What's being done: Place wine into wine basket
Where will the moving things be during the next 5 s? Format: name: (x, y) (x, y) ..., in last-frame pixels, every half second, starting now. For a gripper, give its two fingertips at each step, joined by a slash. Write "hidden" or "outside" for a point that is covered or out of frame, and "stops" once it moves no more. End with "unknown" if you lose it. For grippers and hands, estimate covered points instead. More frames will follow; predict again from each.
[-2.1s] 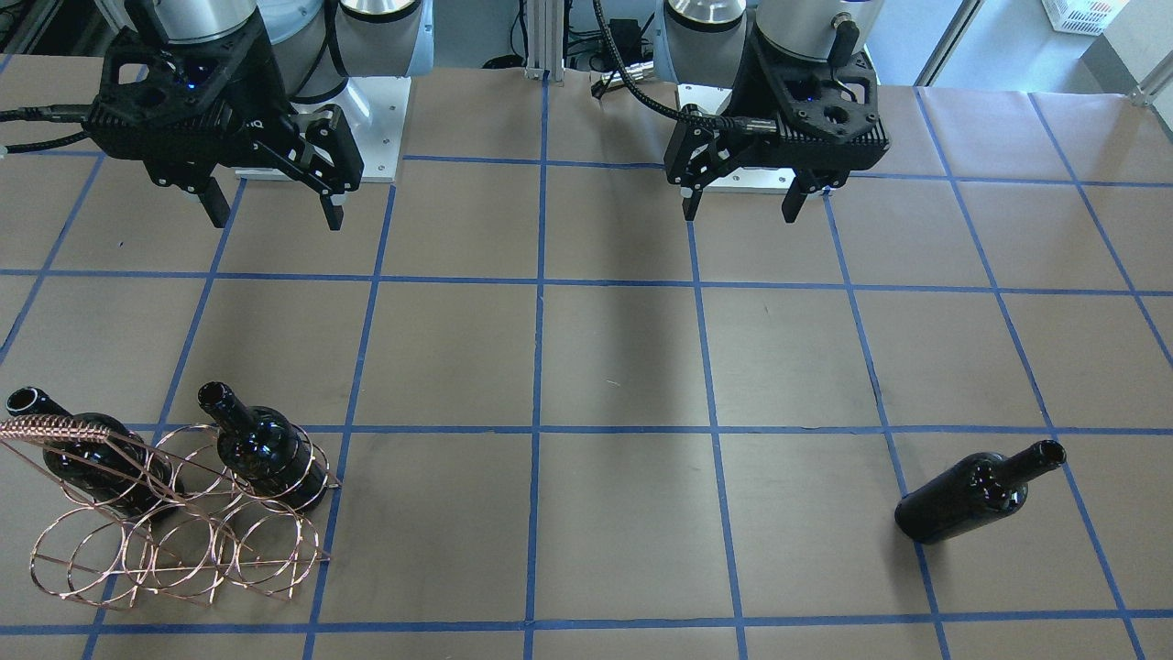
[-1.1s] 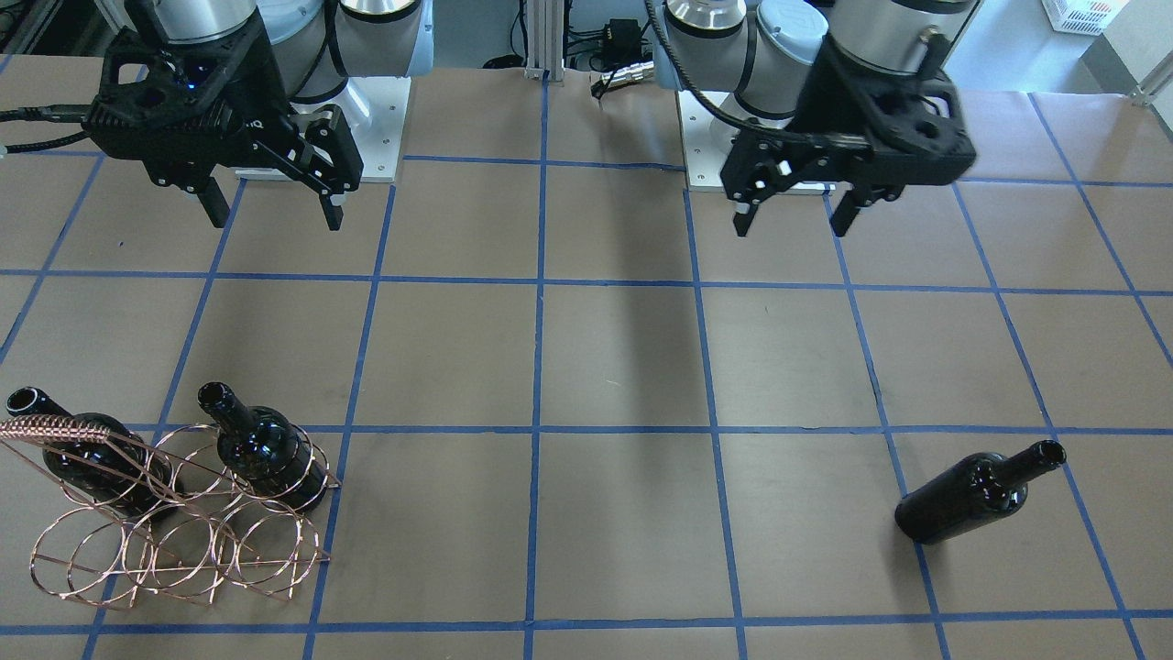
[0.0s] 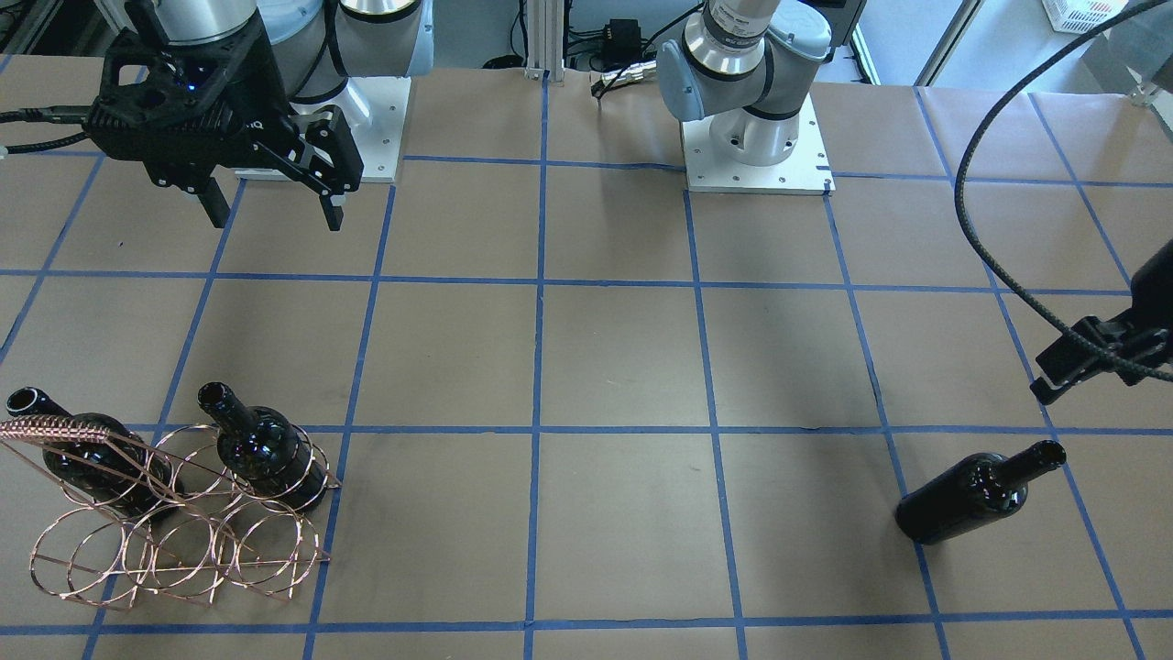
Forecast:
robot's left gripper: (1117, 379)/(1039, 397) (1094, 422)/(1015, 429) (1076, 451)/(1001, 455) (1054, 465)/(981, 469) (1041, 466)/(983, 469) (1031, 459)/(993, 461) (1012, 442)/(995, 443) (1009, 437)/(1002, 438) (1018, 441)/(995, 442) (1042, 465)/(999, 468) (1032, 467)/(998, 470)

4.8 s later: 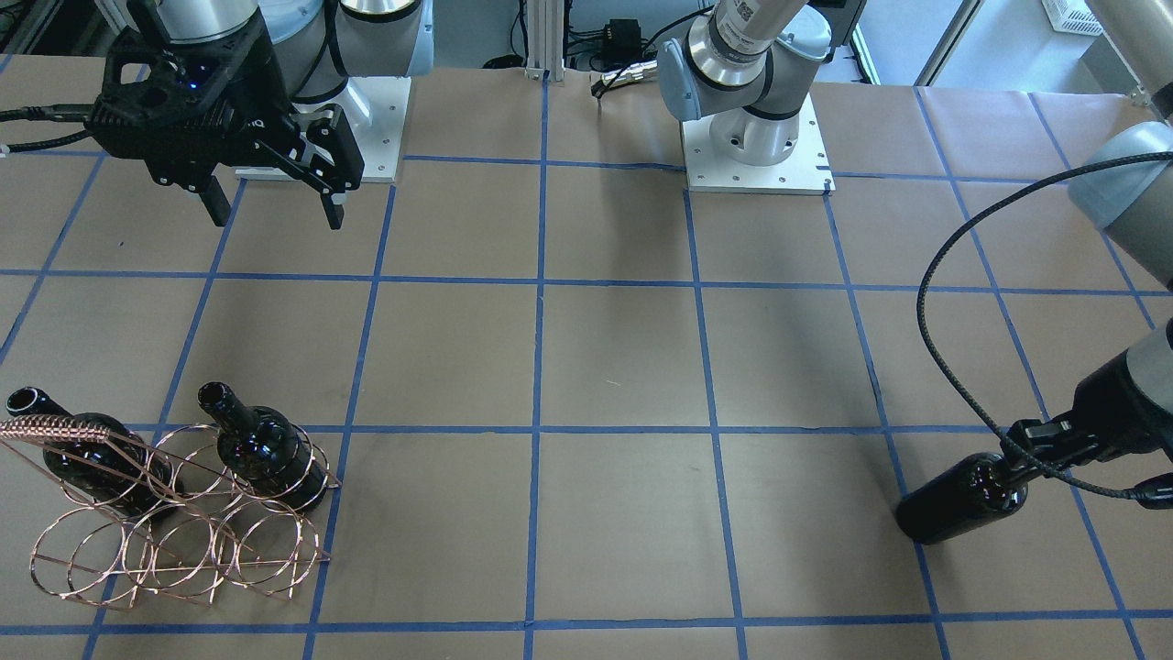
dark wine bottle: (970, 495) (968, 495) (942, 477) (836, 430) (703, 375) (590, 329) (563, 325) stops
robot's left gripper: (1040, 470)/(999, 472) (1026, 465)/(999, 466) (1012, 453)/(986, 455) (889, 378)/(861, 378) (714, 301)/(687, 301) (604, 277)/(578, 278) (579, 273)/(553, 275) (575, 281)/(549, 282) (575, 283)/(550, 284) (577, 284)/(547, 286) (589, 281)/(535, 285)

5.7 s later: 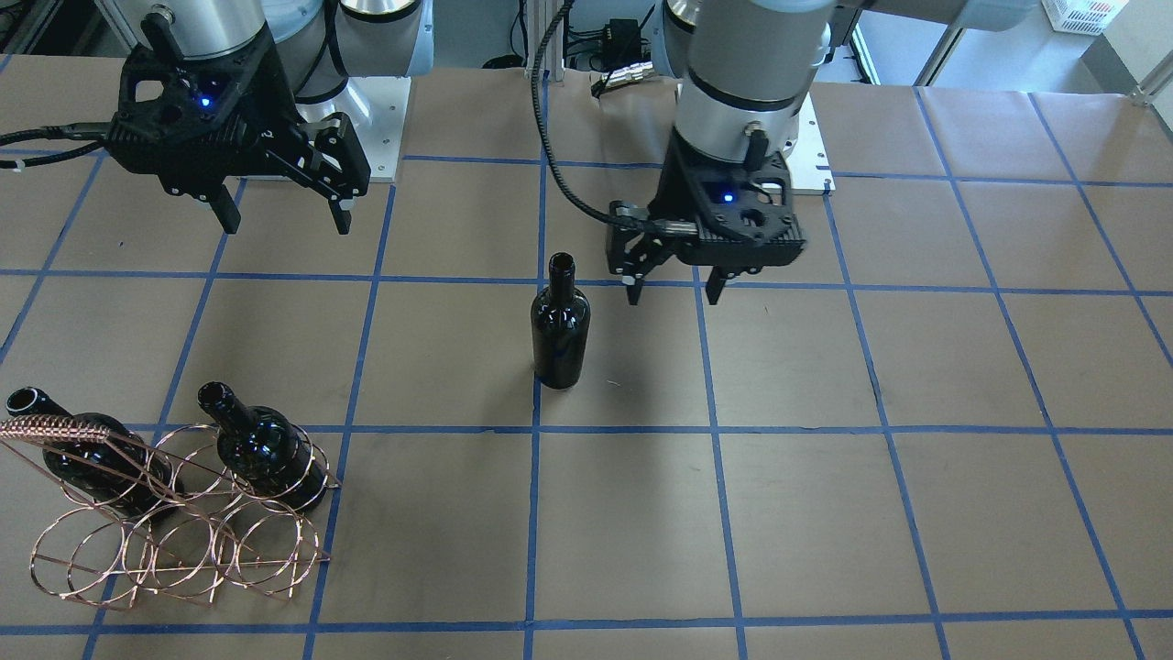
robot's left gripper: (703, 294)/(634, 295) (815, 249)/(738, 247) (823, 210)/(735, 207) (846, 212)/(755, 208) (847, 213)/(755, 208) (843, 215)/(752, 210) stops
robot's right gripper: (340, 226)/(236, 222) (354, 226)/(250, 224) (437, 226)/(341, 221) (565, 243)/(479, 233) (603, 278)/(525, 269) (590, 280)/(511, 268) (588, 284)/(511, 273) (596, 283)/(521, 276) (580, 286)/(536, 282) (572, 287)/(545, 284) (560, 283)/(533, 280)

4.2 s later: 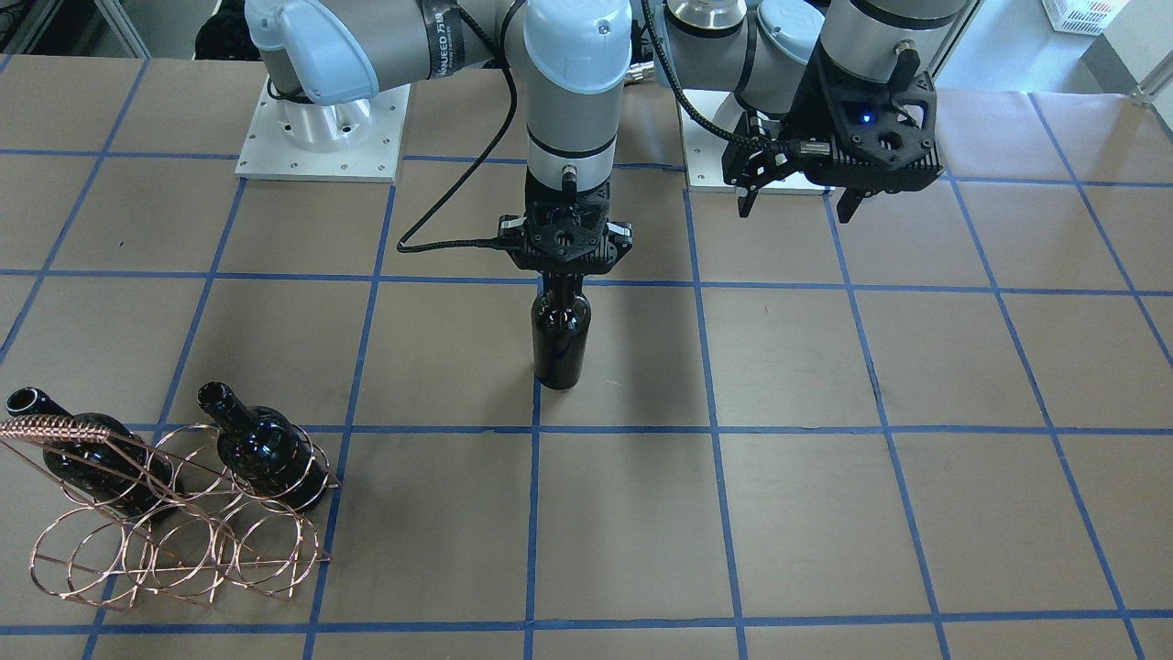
dark wine bottle: (559, 330) (549, 330) (508, 325) (393, 307) (278, 290) (177, 297) (123, 335) (130, 380) (137, 423) (149, 432) (161, 442)
robot's right gripper: (571, 287)/(545, 285) (571, 286)/(544, 284) (531, 273)/(502, 270) (422, 244)/(390, 240) (271, 209)/(234, 206) (114, 204)/(75, 200) (48, 277)/(6, 274) (44, 351)/(3, 348) (69, 364)/(30, 362) (83, 369)/(45, 367) (93, 391)/(55, 390)

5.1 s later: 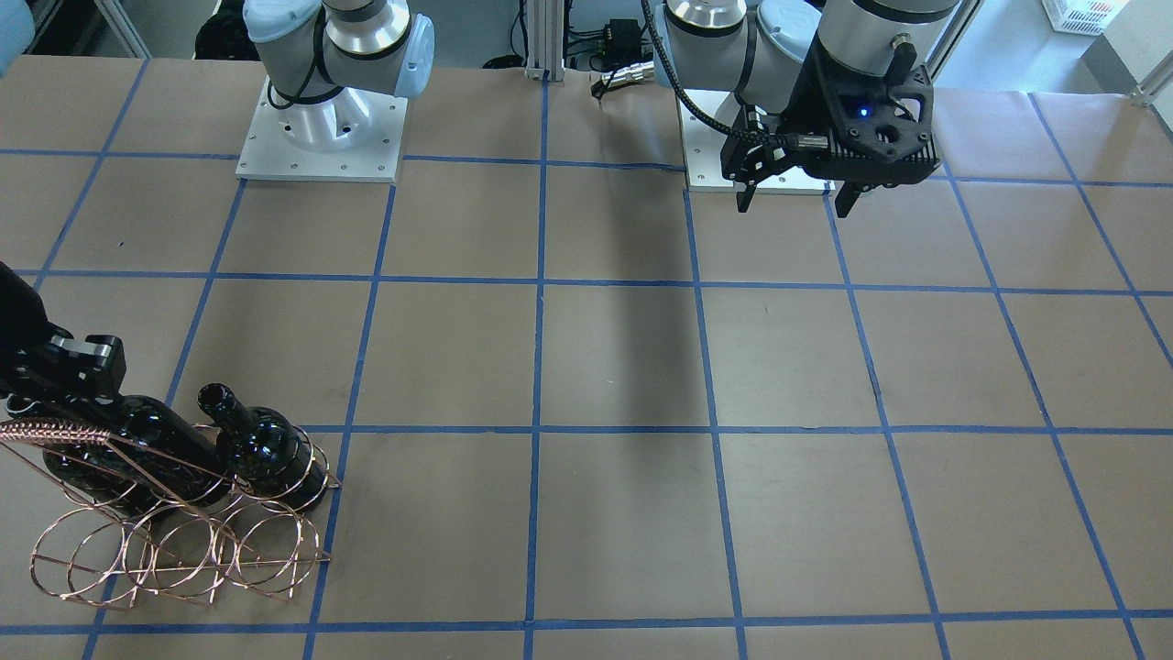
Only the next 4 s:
robot's right gripper: (99, 398)/(61, 397) (124, 423)/(89, 423) (126, 426)/(89, 426) (149, 419)/(56, 420) (136, 362)/(26, 362) (161, 194)/(48, 190) (215, 161)/(107, 157) (334, 186)/(232, 178) (350, 200)/(245, 197)

